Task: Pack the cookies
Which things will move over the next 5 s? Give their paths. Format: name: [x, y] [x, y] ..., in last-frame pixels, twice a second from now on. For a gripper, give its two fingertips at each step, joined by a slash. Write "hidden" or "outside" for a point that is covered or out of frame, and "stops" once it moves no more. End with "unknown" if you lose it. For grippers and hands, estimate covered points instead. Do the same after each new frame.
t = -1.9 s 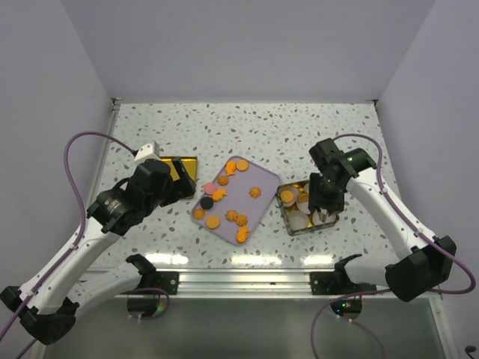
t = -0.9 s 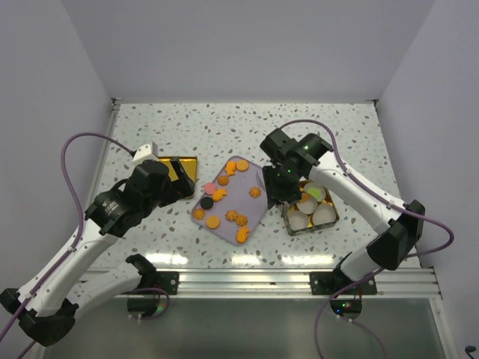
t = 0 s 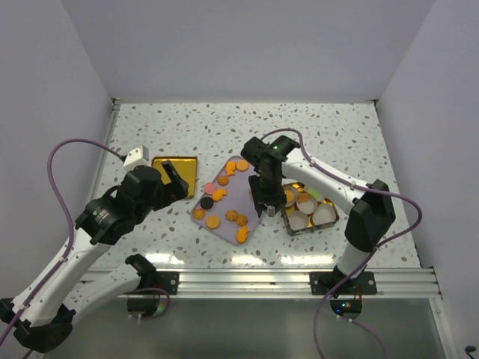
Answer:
metal tongs: [262, 200] [261, 202] [262, 204] [257, 191] [270, 182] [297, 199] [310, 222] [313, 238] [311, 238] [307, 226] [292, 218]
orange swirl cookie: [255, 192] hidden hidden hidden [272, 153] [288, 171] [302, 196] [305, 214] [304, 216] hidden hidden
robot's left gripper: [161, 195]/[187, 184] [160, 195]/[186, 184] [160, 194]/[187, 184] [160, 194]/[187, 184] [157, 191]/[185, 182] [163, 182]/[192, 175] [162, 185]/[191, 177] [162, 188]/[190, 179] [162, 190]/[190, 181] [162, 191]/[190, 181] [160, 196]/[187, 186]
robot's right gripper: [260, 215]/[272, 214] [259, 217]/[271, 215] [260, 217]/[270, 216] [256, 207]/[265, 206] [261, 192]/[271, 192] [297, 221]/[307, 222] [306, 240]/[315, 242] [308, 254]/[317, 255] [306, 254]/[317, 255] [298, 241]/[310, 242] [289, 236]/[300, 236]

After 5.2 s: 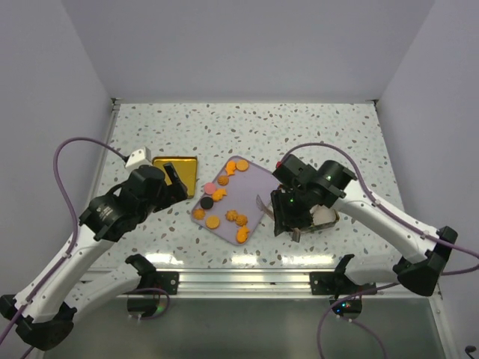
metal tongs: [281, 217] [248, 223] [242, 220] [242, 222] [251, 215] [275, 192] [308, 207] [322, 222] [327, 232] [327, 228] [322, 207]
orange swirl cookie: [231, 215] [231, 215] [231, 215] hidden hidden [272, 162] [305, 180] [321, 197] [326, 210] [319, 218] hidden
robot's left gripper: [158, 198]/[185, 187] [155, 199]/[182, 188] [154, 199]/[181, 188] [153, 198]/[180, 187] [153, 198]/[180, 187] [154, 197]/[181, 187] [165, 193]/[192, 185] [168, 193]/[195, 185] [166, 195]/[193, 186] stops
robot's right gripper: [276, 233]/[288, 232] [248, 238]/[259, 234] [242, 235]/[253, 231] [242, 238]/[253, 233] [243, 237]/[252, 234] [259, 209]/[269, 207] [306, 222]/[315, 224] [313, 237]/[321, 240] [315, 242]/[322, 248] [313, 239]/[325, 249] [308, 220]/[321, 228]

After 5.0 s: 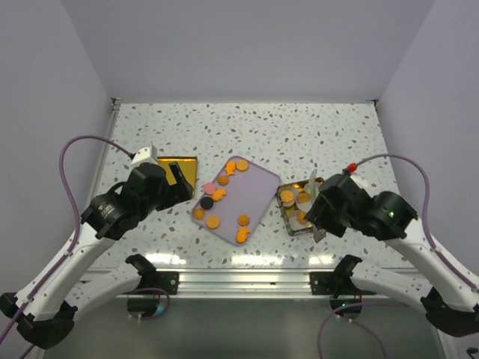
metal tongs: [322, 205] [287, 150] [286, 145] [286, 156] stops
orange swirl cookie: [303, 218] [303, 218] [303, 218] [303, 218] [303, 218] [303, 218] [303, 218] [303, 218] [303, 218] [302, 218] [289, 222]
orange swirl cookie: hidden [321, 219] [321, 219] [321, 219] [321, 219] [321, 219] [321, 219] [321, 219] [321, 219] [320, 220] [307, 230]
green Santa tin lid with gold underside: [173, 177] [173, 177] [173, 177] [173, 177] [173, 177] [173, 177] [173, 177] [171, 177] [172, 171] [173, 152] [167, 135]
square cookie tin with paper cups: [308, 206] [308, 206] [308, 206] [308, 206] [308, 206] [308, 206] [308, 206] [308, 206] [308, 206] [307, 207] [297, 214]
robot's left gripper: [165, 196]/[191, 187] [165, 191]/[192, 182] [158, 185]/[185, 175] [154, 186]/[182, 175] [160, 185]/[189, 176] [164, 175]/[189, 170] [181, 170]/[200, 170] [191, 180]/[195, 180] [194, 177]/[194, 177] [193, 143]/[193, 143] [188, 132]/[188, 132]
robot's right gripper: [305, 217]/[319, 225] [277, 162]/[292, 166] [279, 156]/[291, 160] [276, 169]/[295, 174] [274, 153]/[295, 159] [285, 162]/[307, 170] [292, 185]/[315, 193] [294, 199]/[315, 206] [275, 216]/[293, 219] [276, 210]/[290, 211] [258, 212]/[271, 213]

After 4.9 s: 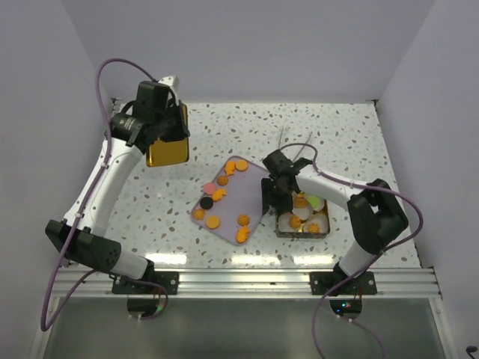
metal tongs: [287, 154] [279, 150] [273, 150] stops
orange swirl cookie: [295, 221] [245, 227] [228, 224] stops
orange swirl cookie: [314, 228] [258, 244] [238, 242] stops
green Santa tin lid with gold underside: [168, 135] [165, 133] [173, 131] [215, 122] [222, 133] [215, 139] [216, 143] [226, 146] [254, 155] [289, 165] [307, 178]
square cookie tin with paper cups: [302, 212] [258, 222] [241, 221] stops
lavender tray of cookies: [236, 200] [216, 192] [207, 185] stops
robot's left gripper: [189, 133]/[189, 133] [186, 132]/[186, 132] [192, 130]/[192, 130] [214, 123]/[214, 123] [204, 136]/[204, 136] [196, 141]/[196, 141] [192, 150]/[190, 150] [206, 154]/[196, 154] [218, 160]/[213, 155] [211, 153]/[218, 148] [213, 195]/[225, 197]
robot's right gripper: [263, 213]/[276, 214] [225, 213]/[238, 213] [214, 199]/[232, 197] [265, 151]/[280, 158] [254, 129]/[258, 137] [231, 136]/[230, 143] [238, 144]/[235, 147] [245, 135]/[243, 137] [250, 143]/[249, 144] [291, 150]/[293, 151] [310, 170]/[312, 171]

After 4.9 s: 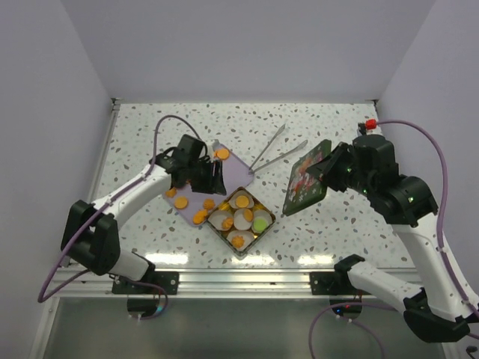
metal tongs: [273, 150] [273, 149] [268, 145] [263, 141] stops
orange swirl cookie: [228, 224] [231, 219] [225, 211] [213, 212] [211, 212] [211, 212] [211, 212] [211, 212] [211, 212] [211, 212] hidden
orange swirl cookie: [237, 242] [246, 233] [249, 218] [242, 218] [241, 217] hidden hidden hidden hidden hidden hidden
green Santa tin lid with gold underside: [307, 178] [308, 181] [307, 182] [292, 181] [265, 184] [251, 192] [243, 195] [245, 198] [244, 201] [240, 201] [231, 199]
square cookie tin with paper cups: [241, 221] [244, 213] [241, 204] [232, 204] stops
lavender tray of cookies: [207, 185] [206, 183] [199, 178] [186, 173] stops
robot's left gripper: [213, 192]/[225, 192] [218, 199]/[226, 201] [220, 196]/[220, 196] [205, 195]/[207, 196] [194, 192]/[213, 189] [181, 206]/[198, 200] [181, 214]/[195, 209] [184, 212]/[197, 208] [187, 214]/[199, 210] stops
robot's right gripper: [309, 169]/[311, 170] [311, 173]/[313, 174] [310, 173]/[312, 174] [299, 168]/[301, 169] [270, 178]/[271, 179] [254, 182]/[254, 183] [251, 188]/[251, 190] [252, 192]/[254, 197] [254, 199]/[263, 208] [253, 202]/[263, 210] [245, 200]/[257, 208]

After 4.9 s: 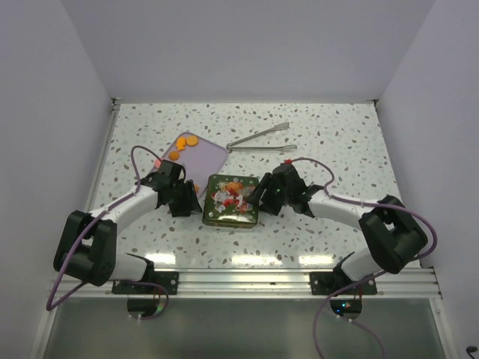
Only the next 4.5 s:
robot's left gripper: [190, 214]/[201, 210] [191, 215]/[201, 211] [190, 215]/[200, 211] [191, 212]/[201, 209] [189, 212]/[198, 210] [183, 193]/[187, 191] [203, 191]/[203, 191] [206, 208]/[206, 208] [199, 197]/[199, 197] [193, 188]/[193, 188]
robot's right gripper: [247, 200]/[258, 208] [241, 198]/[253, 206] [232, 196]/[251, 205] [231, 197]/[252, 203] [230, 200]/[251, 206] [230, 201]/[251, 206] [229, 201]/[250, 207] [229, 201]/[250, 208] [229, 203]/[252, 210] [235, 201]/[260, 206]

